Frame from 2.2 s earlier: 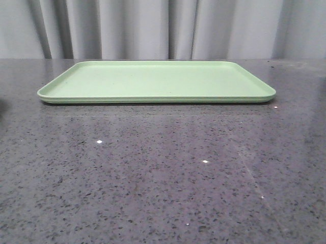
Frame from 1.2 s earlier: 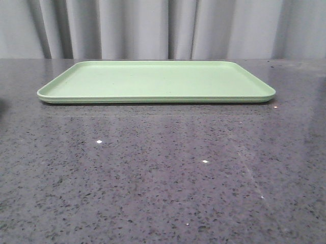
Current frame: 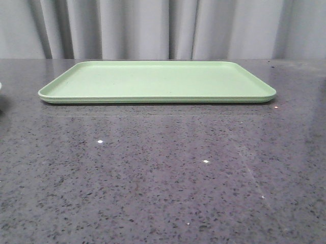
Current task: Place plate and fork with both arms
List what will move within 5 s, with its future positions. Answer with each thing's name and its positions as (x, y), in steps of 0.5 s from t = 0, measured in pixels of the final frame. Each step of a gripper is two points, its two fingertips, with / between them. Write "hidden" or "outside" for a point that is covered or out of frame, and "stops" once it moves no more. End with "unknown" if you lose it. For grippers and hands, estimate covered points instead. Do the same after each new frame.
pale pink plate: (1, 86) hidden hidden hidden (119, 17) (149, 34) (162, 49) (162, 63) (164, 74) stops
yellow plastic fork: hidden hidden hidden hidden (139, 10) (164, 31) (174, 49) (173, 62) (175, 74) stops
light blue spoon: hidden hidden hidden hidden (105, 15) (134, 33) (147, 48) (147, 62) (149, 73) stops
robot's left gripper: outside outside outside outside (42, 16)/(43, 15) (117, 41)/(119, 40) (122, 60)/(123, 59) (122, 63)/(124, 62) (123, 79)/(125, 78) (123, 79)/(125, 78) (119, 81)/(129, 75)

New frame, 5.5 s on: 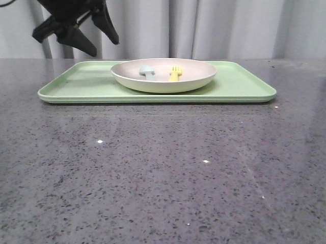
robot's left gripper: (105, 59)/(122, 48) outside outside outside stops
robot's right gripper: outside outside outside outside outside outside outside (172, 20)/(199, 23) (170, 61)/(195, 62) (170, 74)/(194, 74) (171, 74)/(195, 75)

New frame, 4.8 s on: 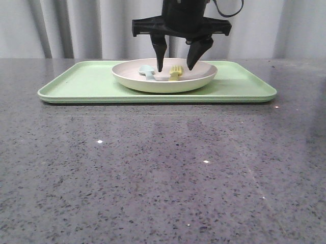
yellow plastic fork: (175, 75) (175, 75) (175, 75) (175, 76) (175, 76) (182, 56) (225, 37) (240, 44) (238, 68) (237, 73) (237, 75)
robot's right gripper: (171, 74)/(195, 74) (172, 83)/(196, 82) (173, 85)/(195, 85) (179, 85)/(188, 85) (180, 85)/(189, 85) (183, 68)/(192, 68) (227, 39)/(236, 39) (244, 44)/(254, 44) (241, 77)/(251, 77) (239, 79)/(249, 79) (239, 80)/(248, 80)

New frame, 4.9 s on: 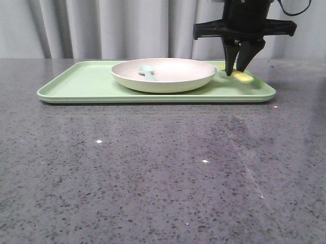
yellow plastic fork: (237, 74) (238, 78) (238, 82) (239, 83) stops
robot's right gripper: (239, 79)/(249, 79) (240, 84)/(249, 83) (240, 84)/(249, 84) (237, 84)/(253, 84) (260, 19)/(278, 18) outside outside stops

